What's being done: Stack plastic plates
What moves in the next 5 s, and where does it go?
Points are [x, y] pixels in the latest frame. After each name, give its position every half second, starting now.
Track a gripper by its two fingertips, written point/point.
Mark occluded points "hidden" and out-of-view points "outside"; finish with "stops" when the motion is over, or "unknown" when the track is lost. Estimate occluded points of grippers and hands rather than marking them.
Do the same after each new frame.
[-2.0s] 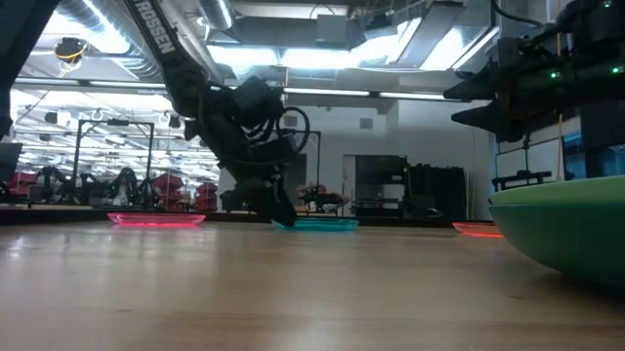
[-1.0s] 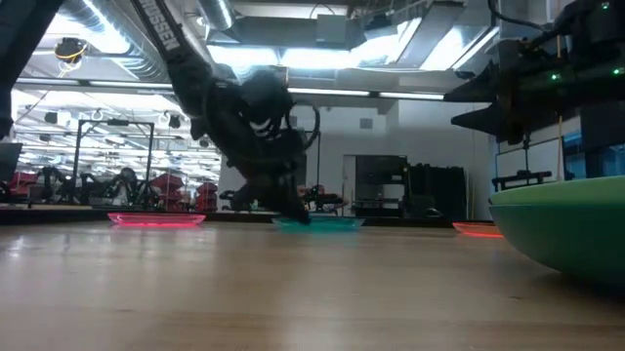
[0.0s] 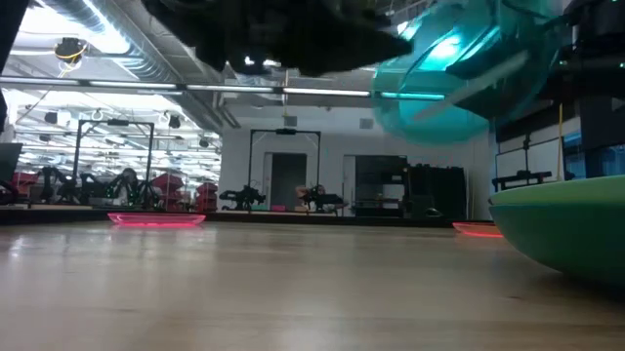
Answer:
translucent teal plate: [467, 66] [540, 118] [613, 171] hidden hidden hidden hidden hidden hidden hidden hidden
robot's left gripper: [410, 49]/[410, 49] [610, 24]/[610, 24] outside [539, 98]/[537, 96] [391, 110]/[382, 108] [276, 100]/[272, 100] [212, 142]/[211, 145] [172, 185]/[172, 189] [164, 200]/[164, 205] [164, 216]/[164, 223] [162, 225]/[162, 226]
robot's right gripper: [445, 74]/[444, 99] [445, 79]/[443, 106] [445, 85]/[444, 112] [445, 85]/[444, 111] [446, 84]/[444, 110] [446, 83]/[443, 110] [446, 87]/[444, 113] [446, 89]/[444, 115] stops

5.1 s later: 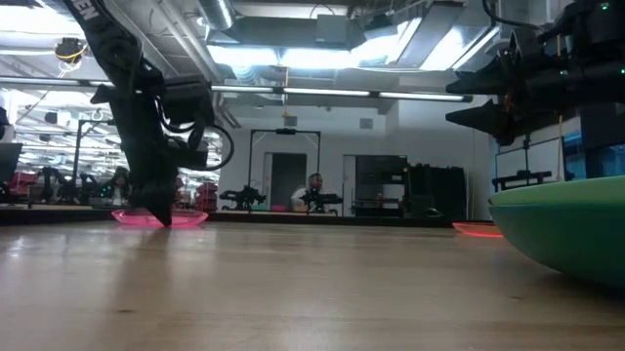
translucent pink plate: [160, 217] [184, 215] [247, 187] [334, 138] [429, 110] [582, 100] [603, 151] [605, 176] stops
robot's left gripper: [162, 225]/[162, 226] [187, 214]/[187, 214] [238, 174]/[238, 174] [304, 111]/[304, 111] [384, 73]/[384, 73] [551, 33]/[551, 33] [595, 60]/[598, 55] [440, 92]/[436, 87] [303, 89]/[297, 83] [296, 94]/[293, 89] [293, 102]/[289, 96]
robot's right gripper: [445, 93]/[445, 119] [445, 93]/[445, 119] [445, 94]/[445, 119] [445, 94]/[445, 119] [445, 94]/[445, 119] [445, 94]/[445, 119] [445, 93]/[445, 119] [446, 113]/[448, 136] [430, 123]/[436, 144] [445, 213]/[463, 211] [457, 239]/[472, 232]

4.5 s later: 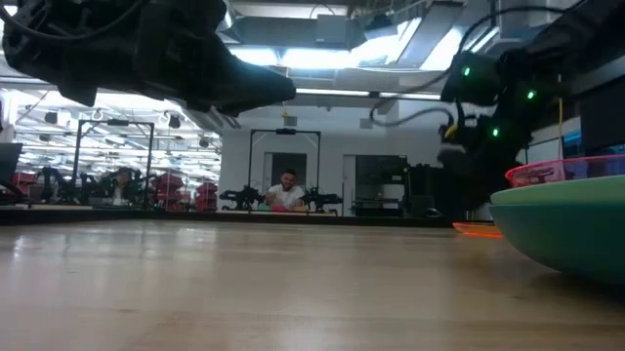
translucent orange plate: [496, 230] [495, 230] [495, 230] [478, 219] [457, 164] [527, 93] [608, 88] [617, 106] [617, 145] hidden hidden
robot's right gripper: [445, 213]/[463, 211] [457, 239]/[472, 232] [471, 232]/[473, 231] [458, 217]/[458, 217] [435, 136]/[435, 136] outside outside outside outside outside [592, 68]/[563, 91]

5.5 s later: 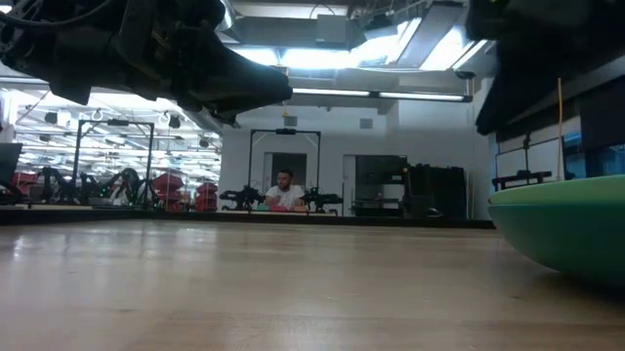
translucent orange plate: hidden hidden hidden hidden hidden hidden hidden [530, 224] [566, 190] [601, 155] [620, 122]
robot's right gripper: [480, 129]/[481, 134] [485, 150]/[489, 151] [485, 164]/[491, 163] [495, 198]/[501, 194] [515, 230]/[523, 223] [528, 251]/[534, 241] [529, 246]/[530, 245] [510, 216]/[510, 216] [512, 161]/[512, 161] outside outside

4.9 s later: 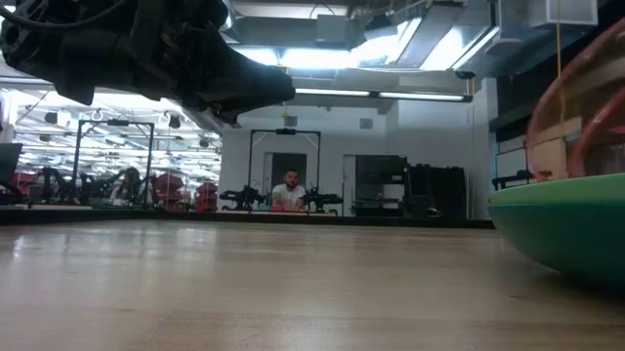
robot's left gripper: [295, 94]/[293, 86] [296, 91]/[293, 84] [284, 44]/[283, 36] [276, 62]/[276, 61] [228, 82]/[228, 82] [208, 71]/[208, 71] [189, 81]/[189, 81] [176, 79]/[176, 78] [170, 84]/[170, 84] [157, 71]/[156, 71] [157, 79]/[157, 79]
robot's right gripper: outside outside outside/[543, 20] [403, 56]/[399, 60] [431, 76]/[431, 76] [465, 75]/[465, 75] [484, 88]/[484, 88] [490, 86]/[490, 86] [492, 101]/[492, 101] stops

